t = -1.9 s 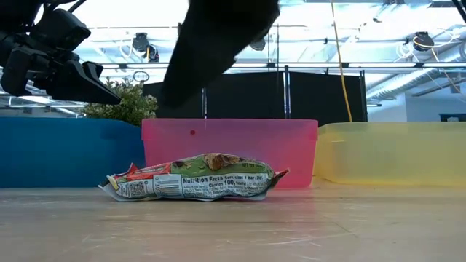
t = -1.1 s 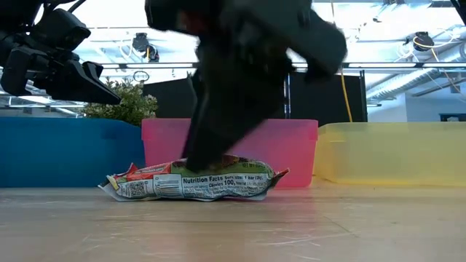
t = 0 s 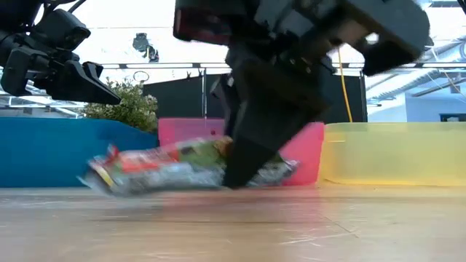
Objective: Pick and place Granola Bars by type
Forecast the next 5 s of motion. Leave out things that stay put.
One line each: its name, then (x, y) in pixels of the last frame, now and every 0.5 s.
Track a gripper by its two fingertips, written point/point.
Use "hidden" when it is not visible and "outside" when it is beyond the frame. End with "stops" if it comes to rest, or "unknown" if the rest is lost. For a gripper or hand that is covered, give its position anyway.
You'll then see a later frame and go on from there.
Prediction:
green and red wrapped granola bar: (189, 167) (191, 95) hidden hidden hidden hidden hidden hidden hidden hidden hidden
pink plastic bin: (241, 153) (241, 153) (241, 153) (241, 153) (241, 153) (241, 153) (241, 153) (241, 153) (241, 153) (237, 153) (232, 152)
robot's right gripper: (221, 185)/(217, 183) (215, 121)/(213, 122) (297, 53)/(296, 54) (373, 148)/(372, 147) (381, 157)/(379, 156) (397, 154)/(392, 150) (326, 97)/(326, 100) (274, 78)/(274, 78) (213, 68)/(213, 68) (180, 155)/(180, 155) (173, 122)/(173, 122)

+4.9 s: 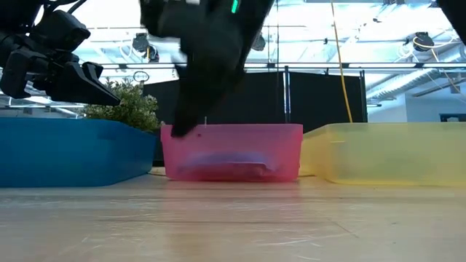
robot's left gripper: (120, 101)/(117, 102) (120, 101)/(117, 101) (120, 101)/(117, 101) (120, 101)/(117, 101) (120, 101)/(117, 101) (119, 103)/(116, 104) (125, 85)/(122, 84) (85, 57)/(78, 55) outside outside outside
robot's right gripper: (173, 143)/(173, 143) (305, 122)/(305, 122) (412, 144)/(412, 144) (416, 137)/(416, 137) (445, 145)/(445, 145) (461, 148)/(461, 148) (426, 121)/(426, 121) (349, 94)/(349, 94) (341, 113)/(341, 113) (340, 113)/(340, 113) (337, 114)/(337, 114)

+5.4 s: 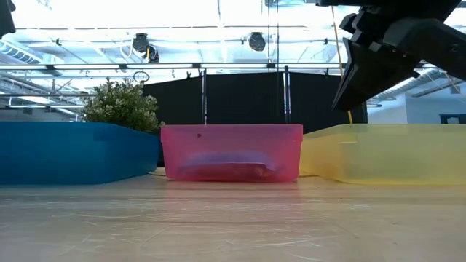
robot's left gripper: outside outside outside outside outside outside (99, 36)/(99, 36) (105, 55)/(105, 55) (104, 55)/(104, 55) (104, 54)/(104, 54) (106, 51)/(103, 49)
robot's right gripper: (336, 114)/(336, 114) (335, 82)/(335, 82) (298, 26)/(298, 26) (318, 52)/(318, 52) (354, 29)/(354, 29) (367, 45)/(367, 45) (369, 54)/(369, 54) (369, 64)/(369, 64) stops

